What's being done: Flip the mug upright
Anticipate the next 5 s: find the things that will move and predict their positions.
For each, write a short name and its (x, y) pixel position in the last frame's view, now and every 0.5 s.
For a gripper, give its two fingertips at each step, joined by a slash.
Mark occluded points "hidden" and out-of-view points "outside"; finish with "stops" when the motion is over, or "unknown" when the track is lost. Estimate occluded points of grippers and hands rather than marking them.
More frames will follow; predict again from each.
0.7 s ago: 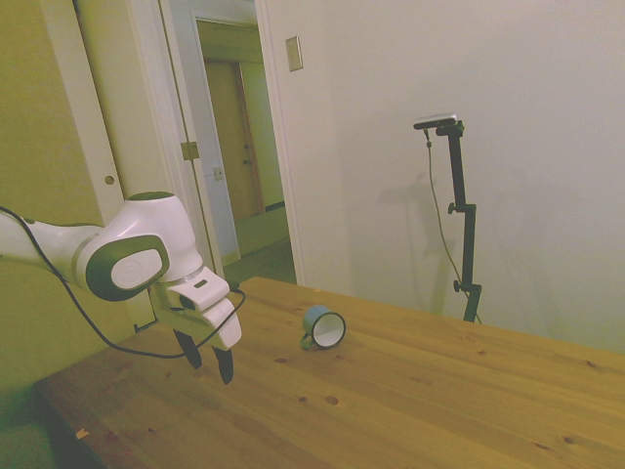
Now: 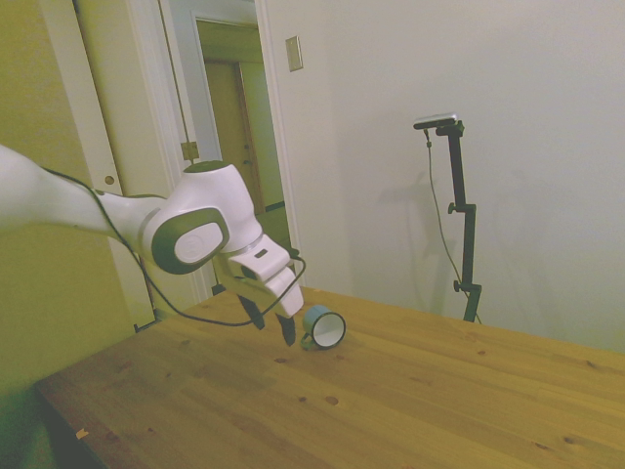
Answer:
blue enamel mug: (323, 328) (323, 328) (323, 328) (323, 328) (323, 328) (323, 328) (323, 328) (323, 328) (322, 326) (329, 322) (356, 315)
gripper: (286, 342)/(259, 327) (319, 315)/(293, 296) (347, 322)/(323, 298) (354, 328)/(333, 301) (337, 324)/(319, 297) (328, 326)/(312, 298) (324, 321)/(307, 293) (323, 321)/(307, 294) (320, 317)/(310, 301) (318, 307)/(317, 304) (347, 293)/(347, 293)

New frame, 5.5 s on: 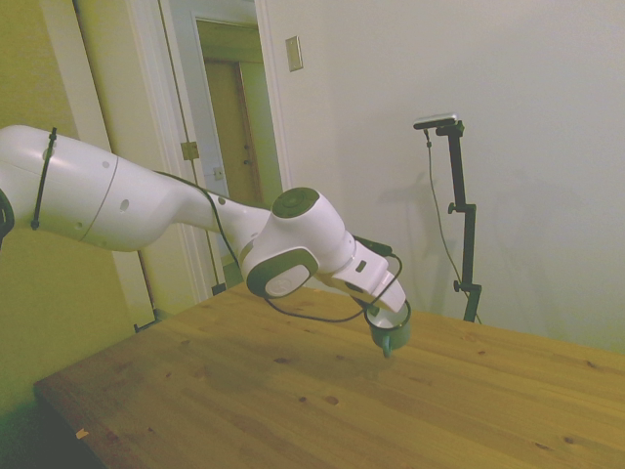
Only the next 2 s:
blue enamel mug: (389, 326) (372, 352) (375, 359) (378, 367) (381, 374)
gripper: (375, 310)/(375, 310) (358, 336)/(358, 336) (365, 356)/(365, 356) (365, 358)/(365, 358) (367, 338)/(362, 337)

